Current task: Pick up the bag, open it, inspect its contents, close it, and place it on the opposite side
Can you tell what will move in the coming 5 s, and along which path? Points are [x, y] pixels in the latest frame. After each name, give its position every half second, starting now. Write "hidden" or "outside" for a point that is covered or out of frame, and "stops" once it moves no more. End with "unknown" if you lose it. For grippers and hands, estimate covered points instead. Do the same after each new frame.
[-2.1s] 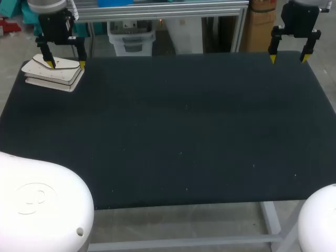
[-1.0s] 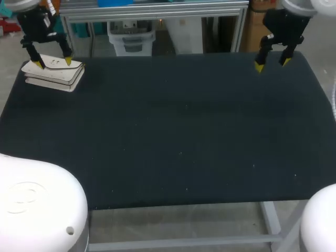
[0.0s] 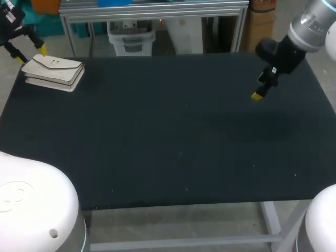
white handbag: [54, 73] [54, 73] [54, 73] [54, 73] [54, 73] [54, 73] [54, 73] [54, 73] [54, 74] [55, 77] [56, 81]
robot's left gripper: [33, 55] [32, 55] [21, 52] [16, 50] [15, 46] [14, 46] [16, 50] [21, 57] [27, 64] [29, 67] [26, 74]
robot's right gripper: [259, 87] [260, 87] [250, 96] [244, 108] [241, 113] stops

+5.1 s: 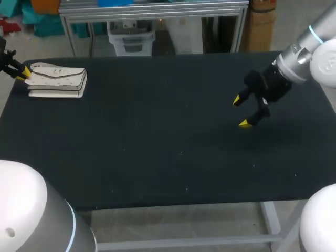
white handbag: [56, 81] [56, 82] [56, 82] [56, 82] [58, 83] [66, 87] [73, 92] [73, 92] [73, 94] [86, 99] [93, 102]
robot's left gripper: [25, 75] [26, 71] [26, 73] [30, 79] [32, 83] [41, 89] [46, 90] [46, 86] [47, 89] [61, 93] [67, 98]

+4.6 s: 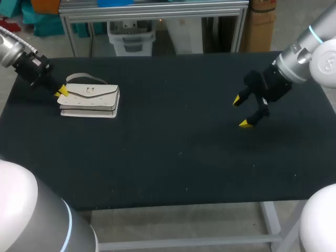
white handbag: [89, 100] [93, 102] [105, 106] [117, 109] [124, 111] [133, 112] [134, 113] [134, 114] [138, 117] [146, 118] [159, 117]
robot's left gripper: [63, 93] [67, 97] [68, 98] [91, 98] [98, 102] [107, 103] [105, 104] [103, 107] [109, 108] [120, 114] [131, 114]

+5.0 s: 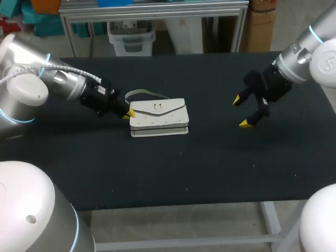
white handbag: [159, 117] [160, 116] [167, 120] [175, 124] stops
robot's left gripper: [131, 114] [132, 115] [143, 123] [147, 121] [132, 116] [122, 105] [124, 106] [125, 101] [128, 99] stops
robot's right gripper: [240, 113] [240, 112] [240, 112] [240, 113] [240, 113] [240, 111] [230, 112] [229, 118] [221, 120] [217, 123] [204, 126]

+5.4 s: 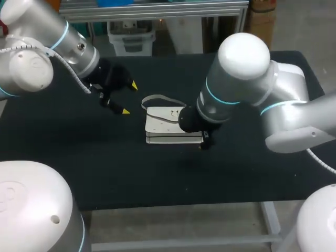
robot's left gripper: [130, 99] [133, 102] [135, 103] [135, 104] [138, 104] [138, 104] [143, 102] [151, 109] [160, 114] [163, 116] [166, 118]
robot's right gripper: [200, 131] [200, 130] [197, 126] [195, 126] [195, 128] stops

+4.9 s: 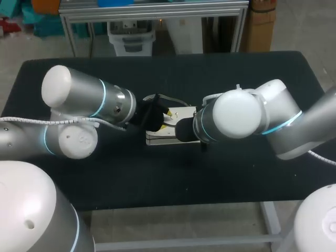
robot's left gripper: [166, 119] [166, 115] [159, 97] [158, 97] [155, 100] [161, 102] [164, 107] [163, 104] [162, 102] [162, 99] [161, 96]

